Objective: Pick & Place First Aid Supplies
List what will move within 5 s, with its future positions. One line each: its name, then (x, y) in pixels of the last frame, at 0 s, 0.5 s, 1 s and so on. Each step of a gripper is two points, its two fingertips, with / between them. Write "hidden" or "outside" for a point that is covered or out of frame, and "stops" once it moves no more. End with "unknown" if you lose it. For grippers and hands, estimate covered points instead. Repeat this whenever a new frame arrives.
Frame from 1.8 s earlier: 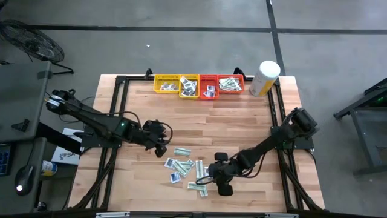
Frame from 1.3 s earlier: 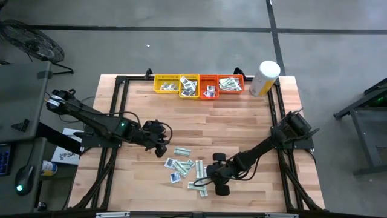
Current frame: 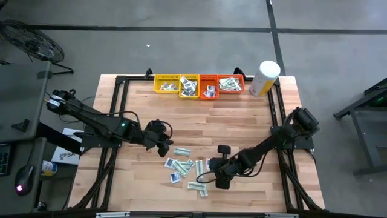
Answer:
blue and white wipe packet: (211, 164) (208, 148) (204, 133) (200, 120) (197, 116) (196, 116) (195, 116) (190, 101) (190, 86) (192, 82) (192, 82)
robot's left gripper: (170, 137)/(173, 142) (181, 132)/(185, 136) (188, 120)/(191, 122) (194, 116)/(197, 117) (194, 113)/(197, 114) (195, 114)/(196, 115) (195, 115)/(195, 115) (191, 99)/(191, 99) (187, 85)/(187, 85) (193, 81)/(193, 81) (189, 82)/(190, 82)
robot's right gripper: (212, 167)/(212, 167) (208, 153)/(208, 153) (206, 135)/(206, 135) (201, 124)/(201, 124) (198, 121)/(198, 121) (196, 120)/(196, 120) (196, 123)/(196, 122) (213, 117)/(217, 111) (219, 112)/(223, 105) (221, 106)/(225, 100) (222, 105)/(225, 99)

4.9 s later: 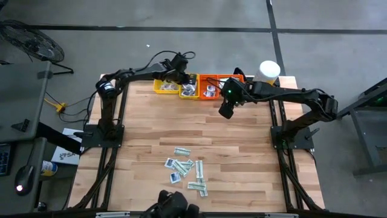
robot's left gripper: (189, 82)/(189, 82) (187, 81)/(192, 81) (177, 81)/(182, 83) (173, 94)/(178, 98) (166, 118)/(170, 123) (165, 130)/(169, 136) (165, 133)/(170, 138) (165, 133)/(170, 138) (166, 133)/(170, 138) (171, 132)/(175, 137) (174, 128)/(178, 132)
robot's right gripper: (222, 105)/(225, 99) (221, 105)/(225, 99) (220, 108)/(224, 101) (212, 127)/(213, 120) (208, 155)/(208, 148) (201, 166)/(200, 159) (199, 167)/(199, 161) (202, 164)/(202, 162) (207, 161)/(207, 161) (219, 142)/(219, 142) (224, 111)/(224, 111)

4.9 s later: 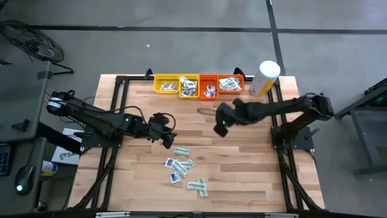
robot's left gripper: (173, 130)/(177, 134) (173, 114)/(178, 117) (172, 106)/(178, 110) (175, 108)/(180, 113) (176, 110)/(180, 116) (176, 110)/(180, 115) (173, 107)/(177, 112) (167, 124)/(172, 126) (168, 142)/(173, 144) (171, 149)/(176, 152) (172, 150)/(177, 153)
robot's right gripper: (222, 117)/(222, 117) (232, 87)/(232, 87) (232, 81)/(232, 81) (233, 81)/(234, 80) (219, 77)/(222, 77) (201, 108)/(201, 105) (199, 127)/(199, 122) (199, 129)/(200, 123) (200, 130)/(201, 125) (201, 134)/(202, 129) (202, 144)/(202, 140)

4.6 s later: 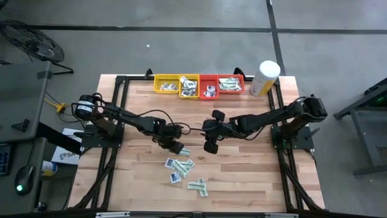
green and white wrapped bandage: (182, 151) (182, 151) (182, 151) (182, 151) (182, 151) (183, 151) (183, 151) (187, 148) (195, 142) (207, 121) (210, 116)
robot's left gripper: (172, 150)/(177, 153) (172, 150)/(177, 153) (172, 150)/(177, 153) (172, 150)/(177, 153) (172, 150)/(177, 153) (174, 150)/(179, 153) (177, 151)/(177, 151) (177, 151)/(177, 151) (191, 139)/(191, 139) (203, 118)/(203, 118) (205, 113)/(205, 113)
robot's right gripper: (201, 134)/(203, 129) (200, 147)/(201, 145) (189, 151)/(189, 151) (189, 155)/(189, 155) (189, 154)/(189, 154) (187, 154)/(187, 154) (188, 154)/(188, 154) (190, 151)/(190, 151) (204, 129)/(204, 129) (211, 123)/(213, 118) (211, 119)/(214, 111)

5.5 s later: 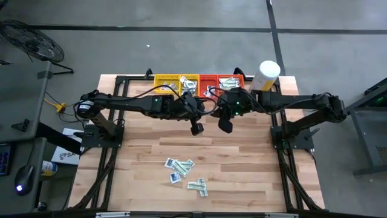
green and white wrapped bandage: (211, 115) (215, 113) (223, 102) (228, 90) (232, 84) hidden hidden hidden (230, 84) hidden (230, 84)
robot's left gripper: (206, 112)/(206, 112) (208, 107)/(208, 108) (196, 89)/(200, 95) (195, 80)/(198, 85) (195, 69)/(197, 74) (190, 67)/(191, 71) (186, 66)/(187, 69) (186, 67)/(187, 71) (183, 70)/(183, 74) (171, 98)/(172, 102) (163, 131)/(165, 135)
robot's right gripper: (211, 116)/(211, 115) (212, 113)/(212, 113) (224, 103)/(224, 103) (235, 87)/(235, 87) (230, 81)/(230, 81) (226, 86)/(226, 86) (227, 86)/(228, 86) (226, 78)/(232, 80) (217, 81)/(221, 81) (207, 101)/(210, 99) (206, 122)/(209, 119)

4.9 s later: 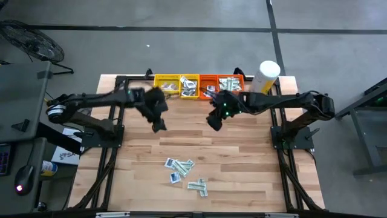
blue and white wipe packet: (171, 163) (171, 163) (171, 163) (171, 163) (171, 163) (171, 161) (172, 159) (175, 146) (181, 119) (185, 94) (188, 80)
green and white wrapped bandage: (180, 167) (180, 167) (180, 167) (180, 167) (180, 167) (181, 166) (181, 165) (180, 159) stops
robot's left gripper: (165, 126)/(166, 129) (165, 144)/(165, 149) (171, 153)/(171, 159) (170, 156)/(169, 162) (170, 156)/(169, 162) (170, 156)/(169, 159) (170, 156)/(170, 156) (171, 144)/(171, 144) (178, 121)/(178, 121) (181, 94)/(181, 94) (185, 78)/(185, 78)
robot's right gripper: (206, 119)/(209, 115) (207, 135)/(208, 130) (210, 146)/(211, 141) (217, 153)/(219, 147) (228, 154)/(229, 149) (230, 151)/(232, 146) (229, 148)/(231, 142) (223, 137)/(226, 132) (211, 128)/(214, 123) (212, 120)/(215, 115) (214, 113)/(218, 108)

